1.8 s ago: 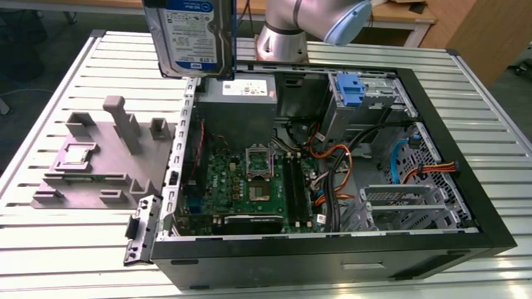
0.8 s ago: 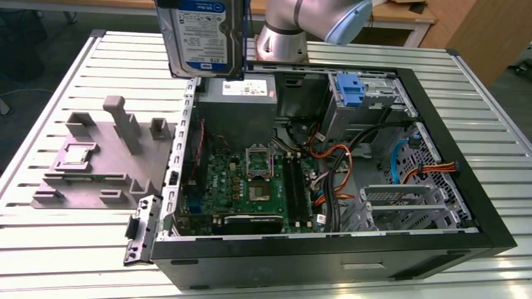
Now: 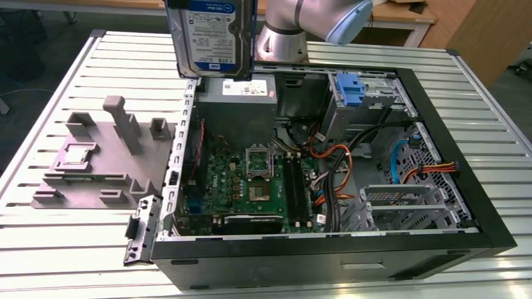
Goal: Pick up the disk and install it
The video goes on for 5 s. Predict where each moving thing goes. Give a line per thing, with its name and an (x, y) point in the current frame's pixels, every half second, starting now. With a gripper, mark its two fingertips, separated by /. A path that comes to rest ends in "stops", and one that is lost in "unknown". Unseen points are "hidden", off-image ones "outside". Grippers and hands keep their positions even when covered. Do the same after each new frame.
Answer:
hard disk in blue caddy: (211, 25) (217, 25) (223, 25) (229, 25) (234, 26) stops
black two-finger gripper: (178, 5)/(180, 0) (185, 5)/(186, 0) (191, 6)/(193, 0) (198, 6)/(199, 0) (205, 6)/(205, 0) stops

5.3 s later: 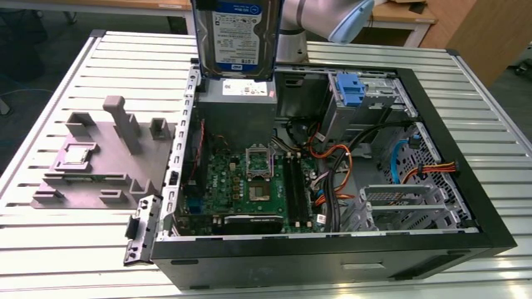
hard disk in blue caddy: (237, 26) (239, 26) (241, 26) (243, 26) (244, 26) (245, 26) (249, 26) (251, 27) (251, 30) (252, 33) (254, 33)
black two-finger gripper: (206, 6)/(207, 0) (208, 6)/(209, 0) (210, 6)/(211, 0) (212, 7)/(213, 0) (214, 7)/(214, 0) (215, 7)/(215, 0) (219, 7)/(220, 0) (221, 8)/(222, 0) (221, 12)/(222, 1) (221, 16)/(222, 4) (224, 16)/(225, 5)

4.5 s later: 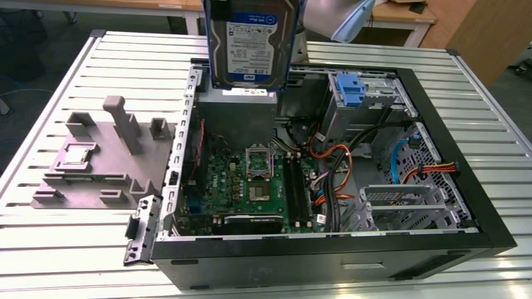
hard disk in blue caddy: (252, 33) (254, 33) (259, 34) (267, 34) (273, 36) (278, 39) (285, 40) (294, 40) (299, 41) stops
black two-finger gripper: (221, 16)/(222, 4) (224, 16)/(225, 5) (229, 17)/(229, 5) (237, 18)/(237, 6) (243, 20)/(243, 8) (247, 23)/(247, 11) (256, 24)/(255, 12) (266, 24)/(265, 13) (272, 25)/(271, 13) stops

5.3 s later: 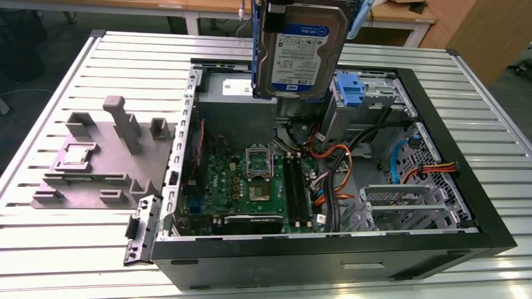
hard disk in blue caddy: (301, 43) (301, 44) (301, 45) (302, 46) (303, 48) (304, 53) (307, 61) (322, 65) (337, 66) (343, 75) (350, 82)
black two-finger gripper: (274, 27)/(273, 16) (274, 28)/(273, 16) (274, 29)/(273, 18) (274, 31)/(273, 20) (275, 33)/(274, 21) (276, 38)/(275, 26) (277, 48)/(276, 36) (294, 52)/(293, 39) (312, 54)/(310, 41) (315, 63)/(314, 51) (321, 72)/(319, 58)

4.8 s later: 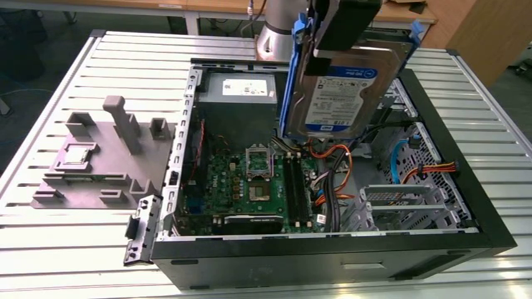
hard disk in blue caddy: (346, 81) (356, 83) (363, 85) (363, 85) (363, 85) (365, 88) (368, 95) (374, 98) (380, 102) (386, 105) (392, 109)
black two-finger gripper: (317, 71)/(315, 57) (328, 73)/(326, 60) (335, 75)/(333, 61) (336, 75)/(333, 61) (336, 75)/(334, 61) (338, 79)/(335, 66) (340, 86)/(338, 73) (347, 91)/(345, 77) (355, 95)/(352, 81) (362, 99)/(359, 86) (369, 104)/(366, 90)

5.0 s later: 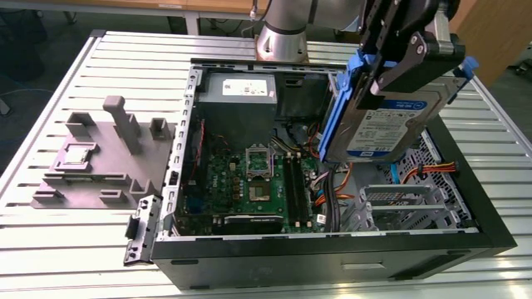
hard disk in blue caddy: (392, 109) (398, 113) (404, 117) (414, 122) (418, 125) (419, 125) (422, 125) (427, 129) (433, 135) (439, 140) (445, 145)
black two-finger gripper: (369, 104)/(366, 90) (375, 109)/(372, 95) (382, 114)/(378, 100) (392, 120)/(388, 106) (397, 123)/(393, 109) (398, 124)/(394, 110) (402, 124)/(398, 110) (409, 129)/(404, 115) (416, 136)/(412, 121) (423, 142)/(419, 127) (430, 147)/(425, 132)

